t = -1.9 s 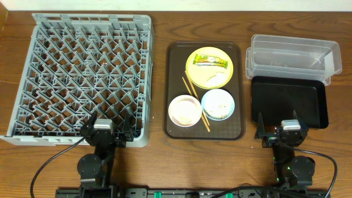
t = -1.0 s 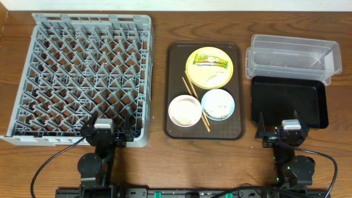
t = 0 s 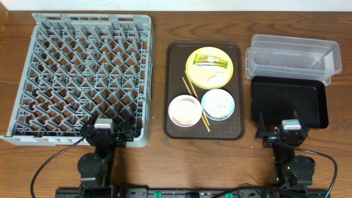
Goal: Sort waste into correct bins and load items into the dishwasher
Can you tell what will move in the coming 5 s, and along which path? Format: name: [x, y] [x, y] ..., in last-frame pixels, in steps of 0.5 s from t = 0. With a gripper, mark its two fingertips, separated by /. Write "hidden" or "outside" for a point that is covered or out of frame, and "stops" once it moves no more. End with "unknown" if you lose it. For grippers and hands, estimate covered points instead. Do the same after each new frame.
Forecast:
left gripper: [95, 112]/[128, 113] [95, 112]/[128, 113] [95, 112]/[128, 113] [94, 114]/[128, 114] [90, 112]/[127, 111] [88, 108]/[125, 108] stops
right gripper: [261, 113]/[295, 111] [261, 112]/[296, 111] [261, 113]/[295, 112] [261, 112]/[294, 112] [260, 106]/[293, 107] [255, 104]/[288, 101] [252, 103]/[285, 98] [251, 93]/[283, 88] [239, 78]/[268, 74] [217, 69]/[241, 63] [204, 61]/[227, 55]

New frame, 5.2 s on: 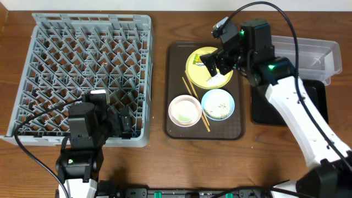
right gripper: [202, 57]/[225, 52] [195, 59]/[219, 52] [192, 61]/[216, 52] [191, 63]/[214, 53] [190, 65]/[213, 55] [191, 67]/[212, 56] [193, 69]/[215, 60] [197, 75]/[220, 70] [203, 78]/[223, 75] [202, 78]/[223, 76] [210, 79]/[218, 78]

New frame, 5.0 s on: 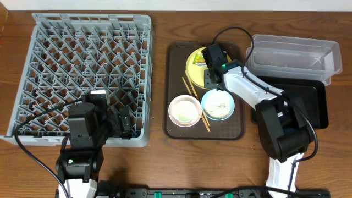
green and yellow snack wrapper: [210, 61] [210, 60] [209, 61] [208, 64] [208, 64] [208, 64] [208, 64] hidden hidden hidden [274, 61]
right gripper: [210, 79]/[218, 78] [210, 74]/[218, 73] [233, 67]/[240, 67] [271, 57]/[278, 60] [249, 52]/[271, 55] [204, 60]/[221, 65] [206, 71]/[220, 62] [228, 66]/[239, 61] [251, 61]/[258, 59] [268, 56]/[276, 59] [259, 56]/[276, 60]

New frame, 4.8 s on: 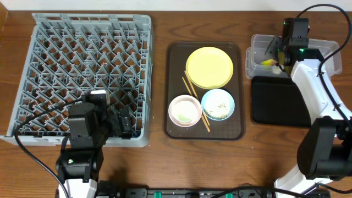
light blue bowl: [218, 105] [218, 105] [218, 105] [218, 105] [218, 105] [220, 105] [221, 106] hidden hidden hidden [271, 99]
rice and food scraps: [218, 107] [218, 107] [218, 107] hidden hidden hidden hidden hidden hidden hidden [273, 103]
right gripper: [267, 53]/[283, 61] [247, 61]/[264, 59] [211, 103]/[223, 96] [207, 110]/[217, 104] [205, 115]/[213, 110] [206, 115]/[213, 111] [208, 116]/[213, 113] [209, 111]/[214, 108] [210, 106]/[215, 103] [236, 98]/[240, 98] [262, 91]/[266, 94]

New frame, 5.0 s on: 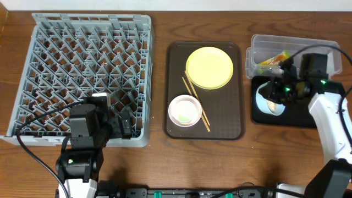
light blue bowl: [271, 99] [268, 102] [276, 97] [282, 91] [285, 85] [287, 81] [290, 78] [292, 75] [291, 76] [281, 77] [259, 70]
rice and food scraps: [273, 103] [273, 107] [278, 111] [281, 112] [281, 109] stops
right gripper: [262, 91]/[266, 94] [264, 93]/[267, 96] [277, 89]/[279, 92] [284, 84]/[287, 87] [288, 79]/[290, 82] [291, 75]/[293, 78] [295, 70]/[297, 73] [295, 70]/[297, 73] [295, 70]/[297, 73] [286, 68]/[288, 72] [260, 65]/[262, 68]

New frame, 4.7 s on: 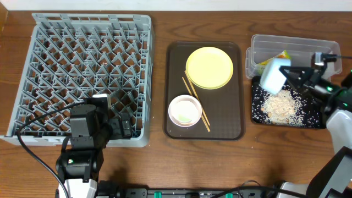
light blue bowl: [274, 76] [248, 66] [222, 56] [212, 56] [213, 67] [213, 80] stops
yellow plate: [210, 68] [210, 68] [210, 68] [210, 68] [210, 68] [210, 76] stops
white cup: [185, 111] [185, 111] [185, 111] [185, 111] [185, 111] [185, 111] [185, 111] [185, 111] [186, 110] [189, 101] [198, 81]
left gripper: [89, 113]/[125, 113] [89, 113]/[125, 113] [89, 113]/[125, 113] [89, 113]/[125, 113] [89, 113]/[125, 113] [89, 113]/[125, 113] [89, 113]/[125, 113] [88, 111]/[124, 109] [88, 111]/[123, 108] [90, 110]/[125, 105] [114, 94]/[136, 96]
right gripper: [280, 68]/[282, 71] [246, 63]/[249, 66] [212, 58]/[216, 61] [200, 65]/[205, 67] [199, 78]/[204, 77] [200, 86]/[205, 84] [198, 87]/[207, 85] [202, 89]/[212, 84] [194, 99]/[201, 99] [194, 94]/[198, 97] [207, 76]/[210, 80]

